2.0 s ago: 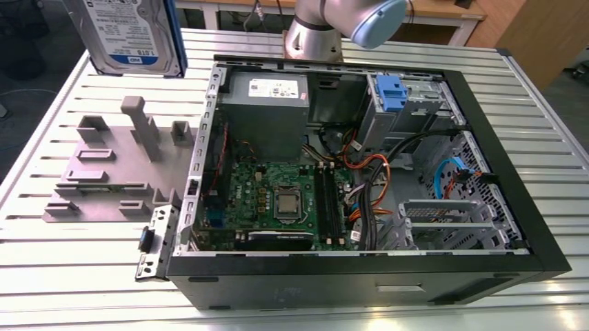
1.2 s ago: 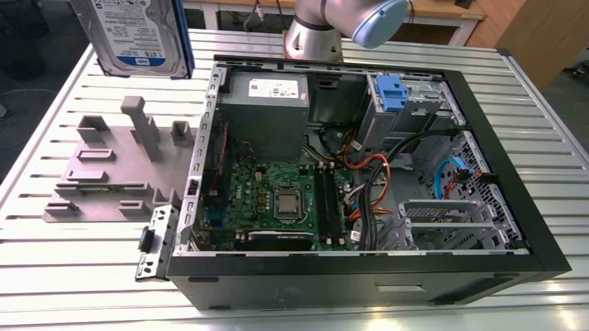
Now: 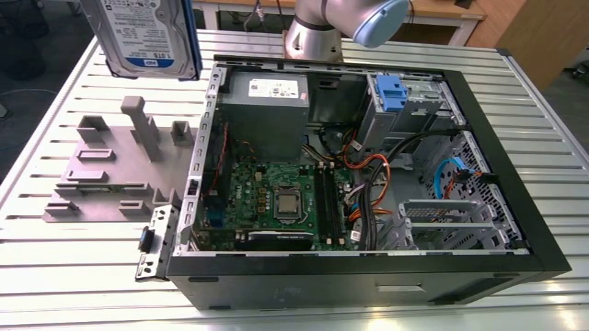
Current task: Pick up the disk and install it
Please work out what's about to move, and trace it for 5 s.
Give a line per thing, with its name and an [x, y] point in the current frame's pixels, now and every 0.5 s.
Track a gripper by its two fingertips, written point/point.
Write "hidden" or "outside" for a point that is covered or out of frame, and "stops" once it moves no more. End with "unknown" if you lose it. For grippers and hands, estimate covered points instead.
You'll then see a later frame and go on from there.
hard disk in blue caddy: [144, 23] [146, 24] [149, 24] [152, 25] [155, 25] [158, 26] [161, 26] [164, 27] [166, 28] [169, 28] [172, 29]

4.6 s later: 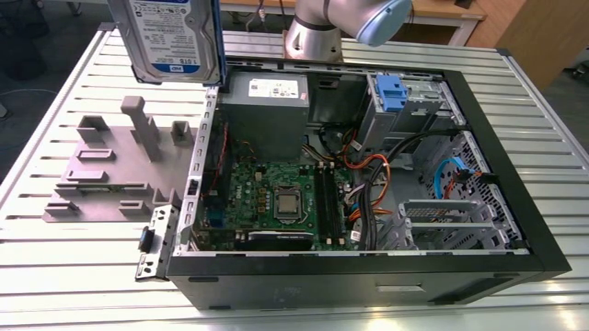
hard disk in blue caddy: [169, 28] [172, 29] [175, 30] [178, 30] [181, 30] [185, 30] [188, 30] [190, 31] [192, 31] [194, 31] [197, 32]
gripper: outside outside outside outside outside outside outside outside outside outside outside/[155, 0]

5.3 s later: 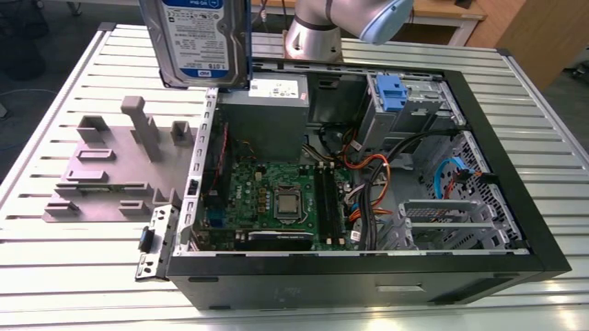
hard disk in blue caddy: [199, 32] [201, 33] [204, 34] [206, 35] [208, 36] [210, 37] [212, 38] [214, 38] [216, 39] stops
gripper: outside/[157, 1] outside/[160, 1] outside/[162, 1] outside/[164, 3] outside/[166, 5] outside/[168, 7] outside/[170, 8] outside/[172, 9] outside/[174, 10] stops

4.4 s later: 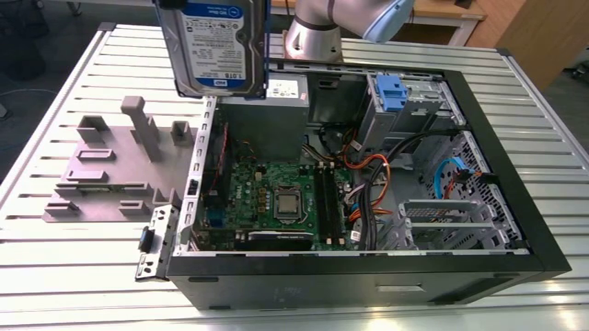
hard disk in blue caddy: [217, 40] [219, 40] [221, 41] [222, 42] [224, 42] [226, 43] [228, 44] [232, 45] [237, 46] [244, 47] [250, 47]
gripper: outside/[176, 10] outside/[178, 11] outside/[180, 12] outside/[182, 13] outside/[185, 13] [191, 1]/[187, 14] [194, 1]/[189, 15] [197, 2]/[193, 16] [202, 4]/[198, 18] [210, 5]/[206, 19] [216, 6]/[212, 20]

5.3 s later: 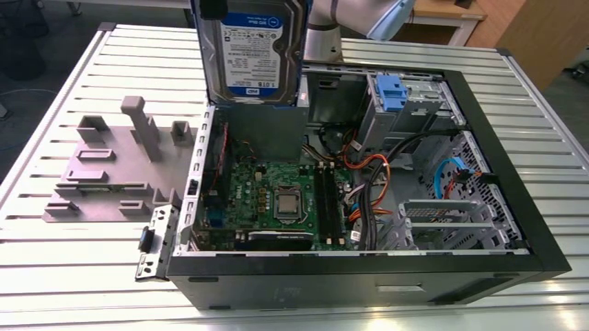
hard disk in blue caddy: [253, 48] [259, 48] [264, 49] [270, 49] [277, 50] [284, 51] [291, 52] [294, 52] stops
gripper: [219, 6]/[215, 20] [223, 7]/[220, 20] [229, 7]/[227, 21] [237, 8]/[235, 22] [246, 9]/[244, 23] [252, 10]/[251, 24] [259, 11]/[258, 25] [264, 11]/[264, 25] stops

